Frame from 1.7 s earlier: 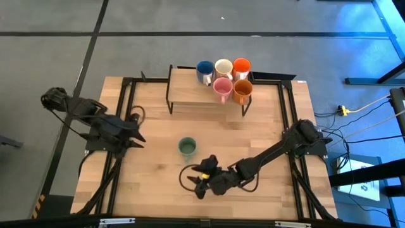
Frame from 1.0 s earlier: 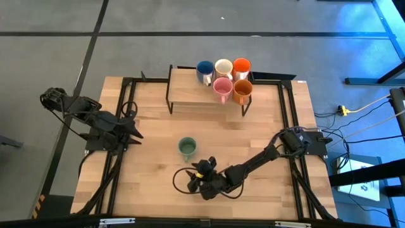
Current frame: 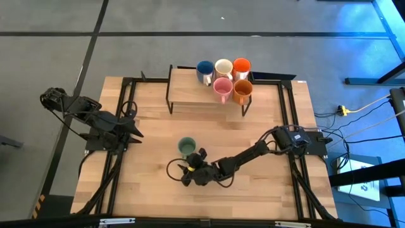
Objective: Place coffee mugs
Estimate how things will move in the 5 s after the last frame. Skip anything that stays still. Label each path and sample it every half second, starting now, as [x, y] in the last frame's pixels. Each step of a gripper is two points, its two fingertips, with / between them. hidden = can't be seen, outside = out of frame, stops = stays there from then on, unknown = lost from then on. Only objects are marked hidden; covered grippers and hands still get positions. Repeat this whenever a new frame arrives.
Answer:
green mug: [187, 148] [190, 147] [192, 142] [195, 123] [198, 105] [198, 98] [191, 105] [187, 131] [187, 140] [187, 142] [189, 142]
robot's right gripper: [178, 164]/[183, 158] [181, 161]/[181, 160] [181, 154]/[181, 154] [186, 133]/[187, 132] [186, 116]/[186, 116] [186, 107]/[186, 107] [181, 111]/[181, 110] [179, 146]/[179, 146] [180, 155]/[180, 155] [181, 158]/[181, 157] [187, 158]/[188, 154]

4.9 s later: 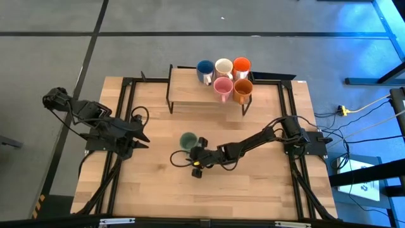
robot's right gripper: [185, 159]/[186, 155] [196, 156]/[198, 151] [198, 154]/[201, 149] [193, 158]/[195, 151] [197, 161]/[197, 154] [197, 162]/[203, 158] [189, 157]/[195, 153] [187, 155]/[192, 152] [192, 148]/[198, 144] stops

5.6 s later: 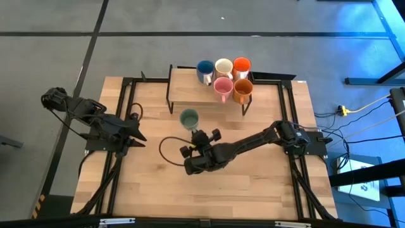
green mug: [189, 120] [194, 109] [200, 98] [205, 87] stops
robot's left gripper: [147, 142]/[146, 147] [148, 139]/[147, 144] [149, 136]/[148, 141] [149, 136]/[148, 141] [149, 136]/[148, 141] [149, 135]/[149, 140] [151, 145]/[149, 150] [160, 129]/[160, 129] [163, 115]/[163, 116] [164, 117]/[164, 117] [165, 127]/[165, 127]
robot's right gripper: [193, 132]/[194, 131] [201, 112]/[202, 112] [203, 101]/[204, 101] [204, 98]/[205, 98] [203, 98]/[207, 98] [202, 100]/[211, 99] [189, 136]/[192, 129] [186, 136]/[185, 135] [225, 127]/[225, 127] [256, 122]/[256, 122] [259, 127]/[259, 127]

